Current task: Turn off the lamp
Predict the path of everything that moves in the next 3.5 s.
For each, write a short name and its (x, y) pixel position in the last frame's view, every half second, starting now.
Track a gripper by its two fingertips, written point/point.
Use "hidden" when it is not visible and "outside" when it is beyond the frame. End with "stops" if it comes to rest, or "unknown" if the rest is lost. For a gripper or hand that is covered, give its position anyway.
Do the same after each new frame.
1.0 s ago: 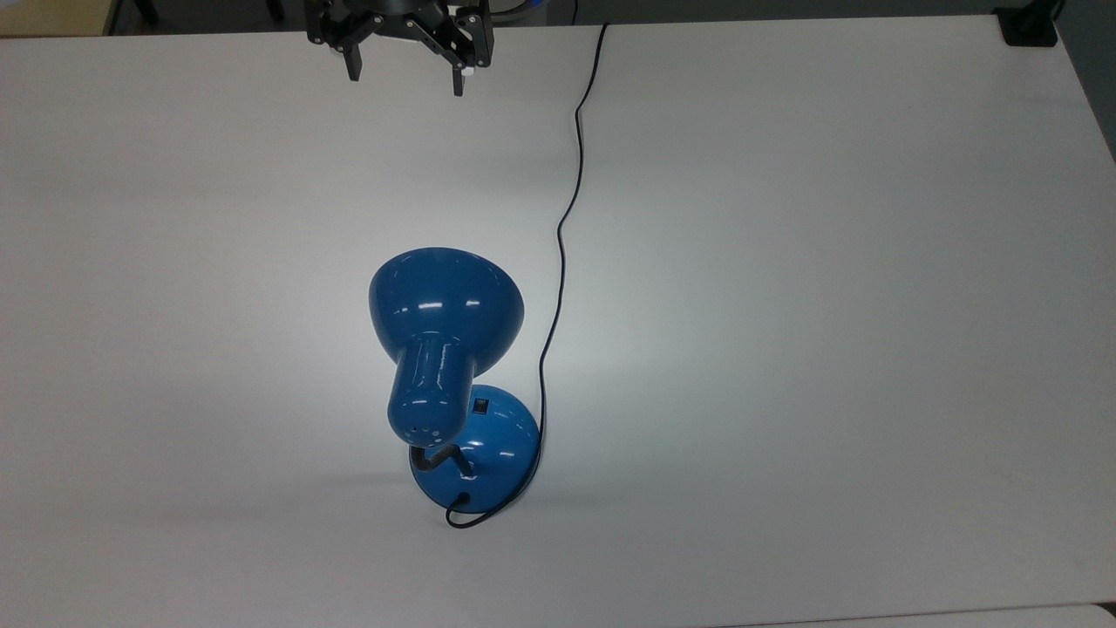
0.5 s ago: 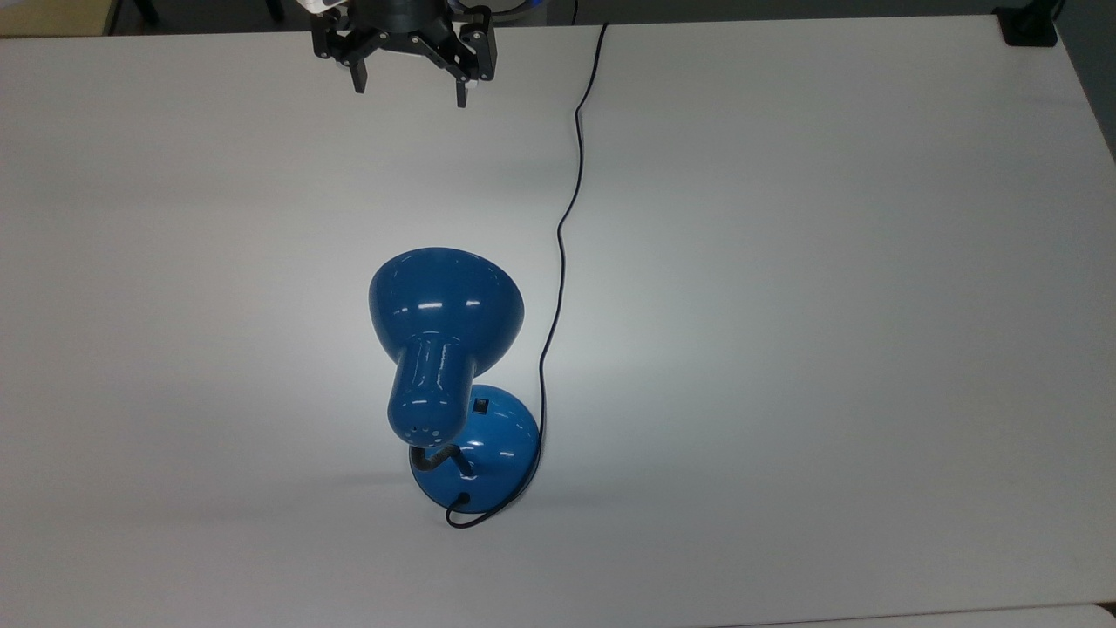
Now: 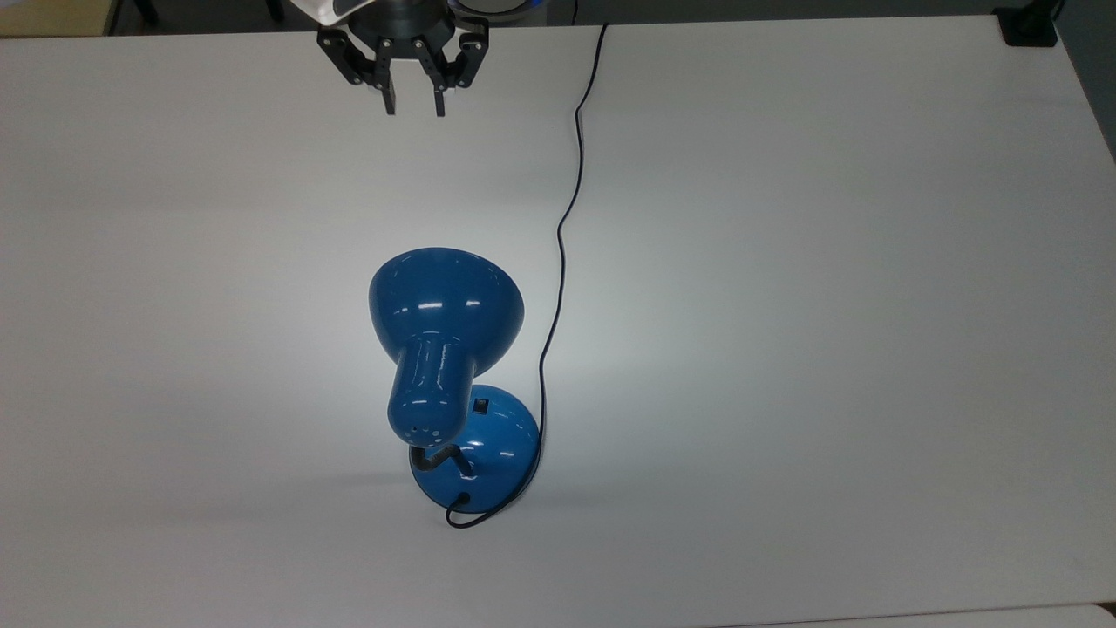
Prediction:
black robot gripper: (391, 113)/(441, 113) (427, 242)/(438, 242) (432, 335)/(441, 335) (465, 387)/(474, 387) (483, 406)/(492, 406) (484, 408)/(493, 408) (481, 397)/(490, 397) (469, 268)/(483, 268)

